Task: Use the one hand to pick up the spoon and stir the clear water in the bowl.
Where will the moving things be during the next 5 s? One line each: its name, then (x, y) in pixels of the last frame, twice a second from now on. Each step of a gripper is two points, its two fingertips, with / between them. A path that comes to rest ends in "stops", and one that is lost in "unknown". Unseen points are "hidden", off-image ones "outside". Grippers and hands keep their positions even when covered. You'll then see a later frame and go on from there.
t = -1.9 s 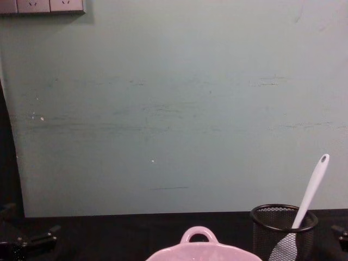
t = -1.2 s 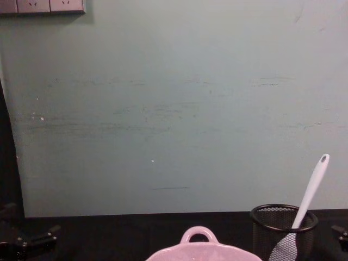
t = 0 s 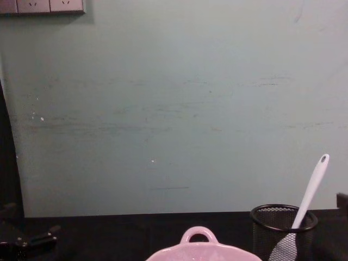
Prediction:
white spatula spoon: (299, 216) (299, 216) (299, 216) (299, 216) (299, 216) (299, 216) (299, 216) (304, 209) (301, 162) (276, 119) (218, 142)
robot's right gripper: (341, 198)/outside (320, 176)/outside (302, 167)/(338, 183) (290, 168)/(325, 183) (291, 167)/(326, 182) (295, 169)/(321, 180) (305, 173)/(314, 177) (308, 166)/(314, 168) (302, 112)/(308, 113) (279, 60)/(284, 61) (211, 87)/(216, 87)

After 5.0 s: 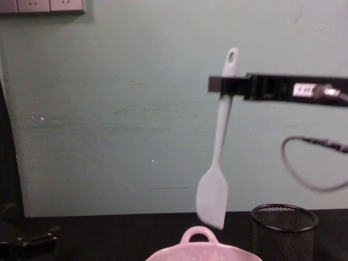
white spatula spoon: (218, 142) (194, 203) (193, 205) (191, 207) (188, 212) (179, 228) (167, 236) (185, 228) (205, 227) (180, 236) (172, 224)
robot's right gripper: (211, 87)/(216, 87) (181, 150)/(186, 148) (180, 150)/(185, 148) (175, 145)/(180, 143) (176, 159)/(180, 155) (174, 178)/(178, 174) (147, 185)/(152, 181) (160, 178)/(165, 174) (189, 179)/(194, 175) (163, 184)/(167, 180) (150, 173)/(156, 169)

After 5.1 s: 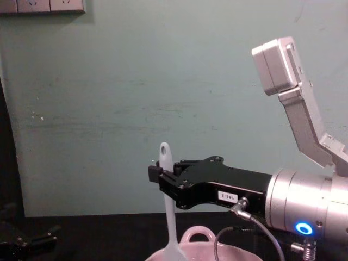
white spatula spoon: (171, 221) (207, 214) (197, 227) (173, 230) (183, 220) (206, 219) (198, 222) (198, 222) (199, 222) (197, 226) (190, 227)
robot's right gripper: (153, 172)/(158, 168) (185, 167)/(190, 163) (174, 176)/(180, 172) (144, 179)/(150, 176) (166, 169)/(172, 166) (191, 169)/(196, 166) (174, 171)/(180, 168) (156, 177)/(162, 174) (175, 171)/(181, 168) (187, 172)/(193, 169) (156, 180)/(163, 176)

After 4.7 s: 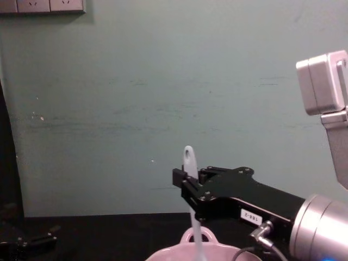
white spatula spoon: (196, 228) (185, 226) (191, 222) (204, 223) (198, 229) (203, 223) (208, 218) (222, 201) (232, 175) (242, 144) (261, 136)
robot's right gripper: (176, 175)/(182, 171) (152, 178)/(158, 175) (173, 167)/(179, 164) (194, 168)/(201, 165) (158, 172)/(165, 170) (149, 170)/(155, 167) (192, 165)/(198, 163) (210, 153)/(216, 151) (223, 109)/(229, 108) (233, 82)/(240, 82) (251, 73)/(257, 73)

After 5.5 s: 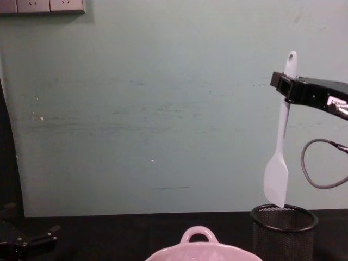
white spatula spoon: (281, 133) (284, 164) (288, 186) (295, 197) (301, 207) (303, 211) (304, 214) stops
robot's right gripper: (276, 79)/(283, 79) (282, 110)/(288, 110) (293, 137)/(298, 138) (305, 148)/(310, 151) (310, 157)/(315, 159) (309, 161)/(314, 163) (302, 157)/(318, 165) (293, 153)/(326, 168) (294, 154)/(330, 170) (320, 153)/outside outside

